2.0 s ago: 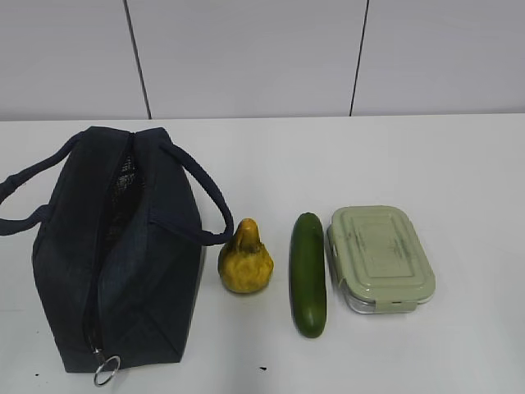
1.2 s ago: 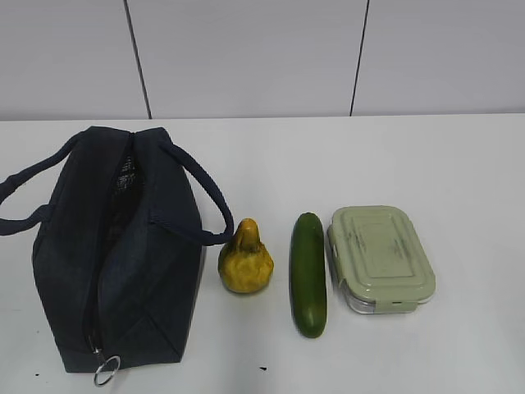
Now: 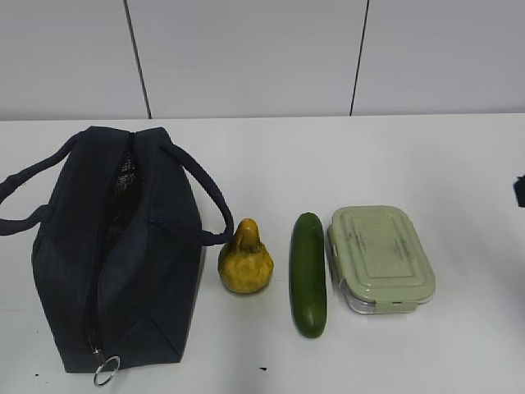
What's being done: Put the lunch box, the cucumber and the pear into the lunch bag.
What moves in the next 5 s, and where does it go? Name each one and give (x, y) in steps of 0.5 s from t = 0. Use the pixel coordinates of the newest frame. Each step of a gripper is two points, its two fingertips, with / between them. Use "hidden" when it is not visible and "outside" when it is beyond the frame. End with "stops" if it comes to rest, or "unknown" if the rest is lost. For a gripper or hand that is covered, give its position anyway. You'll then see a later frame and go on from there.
robot's right gripper: (514, 199)/outside (429, 190)/(454, 190) (449, 200)/(462, 206) (445, 246)/(457, 250) (442, 244)/(459, 249) (418, 236)/(444, 246) (416, 233)/(441, 243) (404, 245)/(428, 258) (400, 244)/(421, 255) (392, 251)/(412, 263) (393, 252)/(408, 260)

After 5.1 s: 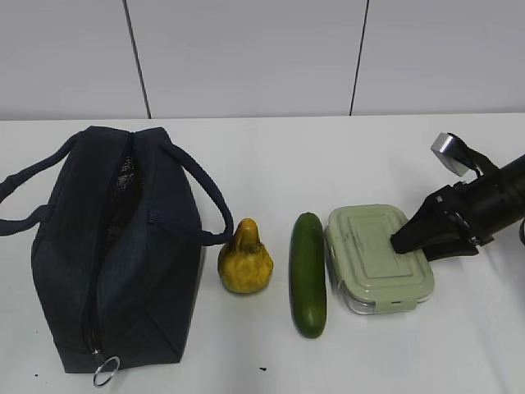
green-lidded lunch box: (379, 259) (379, 259) (378, 259) (378, 258) (377, 258) (377, 257) (377, 256) (378, 233) (374, 194) (349, 154) (265, 116)
robot's left gripper: outside outside outside outside (22, 249)/(44, 241) (53, 263)/(54, 263) (56, 258)/(56, 258) stops
robot's right gripper: (392, 251)/(407, 259) (392, 249)/(404, 257) (391, 248)/(403, 256) (390, 246)/(402, 254) (389, 245)/(401, 253) (388, 243)/(400, 251) (388, 243)/(400, 251) (389, 223)/(401, 231) (387, 186)/(400, 197) (374, 140)/(386, 155) (284, 106)/(297, 123)

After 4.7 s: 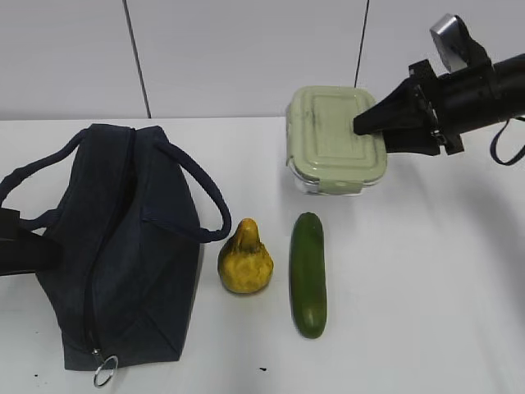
green-lidded lunch box: (336, 140) (228, 106) (207, 139) (186, 172) (165, 205) (159, 214) (154, 222) (139, 237) (129, 244) (125, 246) hidden
robot's right gripper: (350, 129)/(362, 145) (241, 84)/(255, 103) (134, 78)/(156, 102) (139, 126)/(160, 144) (180, 182)/(203, 191) (168, 198)/(193, 203) (172, 203)/(198, 205) (138, 198)/(168, 204) (133, 170)/(165, 176) (225, 94)/(259, 88) (295, 177)/(327, 164)

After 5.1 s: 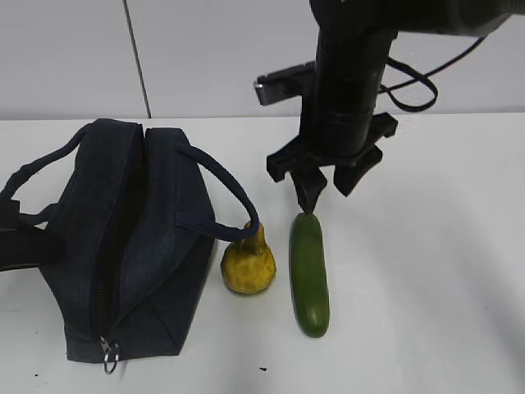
green cucumber: (310, 274) (311, 274) (318, 268) (317, 225) (283, 182) (250, 139) (212, 104) (143, 152) (138, 205) (136, 228) (136, 239)
robot's left gripper: (59, 252)/(59, 252) (60, 253)/(60, 253) (61, 254)/(61, 254) (61, 254)/(61, 254) (61, 254)/(61, 254) (61, 254)/(61, 254) (61, 254)/(61, 254) (61, 254)/(61, 254) (68, 238)/(68, 238) stops
robot's right gripper: (306, 208)/(338, 194) (295, 264)/(329, 249) (296, 277)/(325, 264) (298, 217)/(323, 204) (275, 105)/(303, 95) (254, 96)/(284, 88) (189, 94)/(222, 96) (118, 138)/(153, 146) (124, 193)/(156, 201) (115, 182)/(154, 193) (118, 126)/(157, 134)

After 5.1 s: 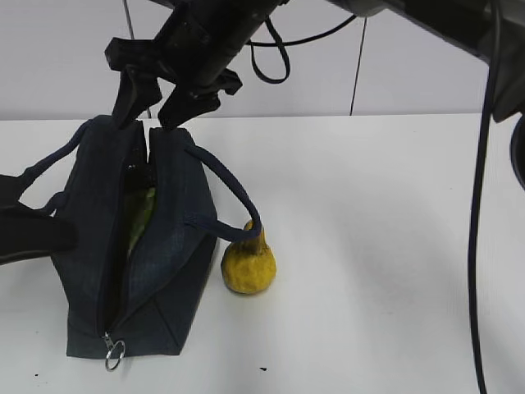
yellow pear: (249, 259) (249, 259) (249, 259) (249, 259) (249, 259) (249, 259) (249, 260) (257, 258) (279, 204) (238, 145) (139, 119)
robot's right gripper: (126, 115)/(165, 120) (201, 58)/(237, 49) (275, 86)/(309, 68) (299, 204)/(329, 183) (269, 236)/(297, 216) (251, 249)/(276, 229) (235, 253)/(257, 238) (248, 248)/(261, 238) (271, 198)/(284, 188) (238, 111)/(255, 104) (140, 84)/(160, 85)

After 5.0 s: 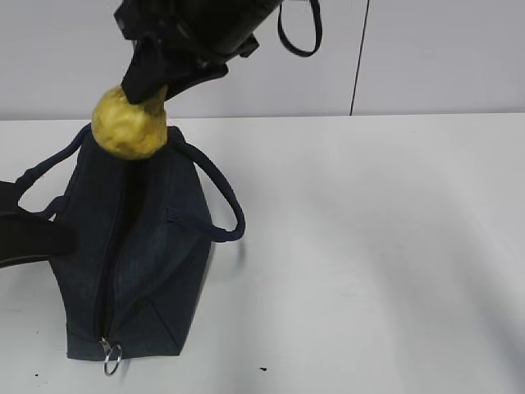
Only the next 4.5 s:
dark blue lunch bag: (128, 239) (131, 238) (133, 237) (131, 237) (132, 237) (139, 237) (151, 233) (212, 191) (256, 193) (284, 205)
green-lidded lunch box: hidden (133, 244) (133, 242) (133, 242) (134, 242) (139, 241) (151, 239) (214, 204) (256, 207) (281, 218)
green cucumber: hidden hidden hidden hidden hidden (150, 263) (163, 257) hidden hidden (286, 236)
yellow pear: (131, 117) (134, 192) (128, 218) (127, 218) (128, 218) (133, 219) (143, 220) (205, 188) (251, 184) (281, 188)
robot's left gripper: (70, 243)/(70, 243) (70, 241)/(70, 241) (71, 238)/(71, 238) (71, 238)/(71, 238) (71, 238)/(71, 238) (70, 236)/(70, 236) (90, 227)/(90, 227) (143, 187)/(143, 187) (222, 195)/(222, 195) (230, 200)/(230, 200)
robot's right gripper: (137, 89)/(158, 90) (137, 171)/(155, 171) (102, 168)/(136, 174) (134, 116)/(171, 117) (157, 141)/(193, 142) (172, 170)/(200, 170) (211, 163)/(213, 163) (282, 94)/(284, 94) (314, 103)/(316, 102) (313, 122)/(315, 122)

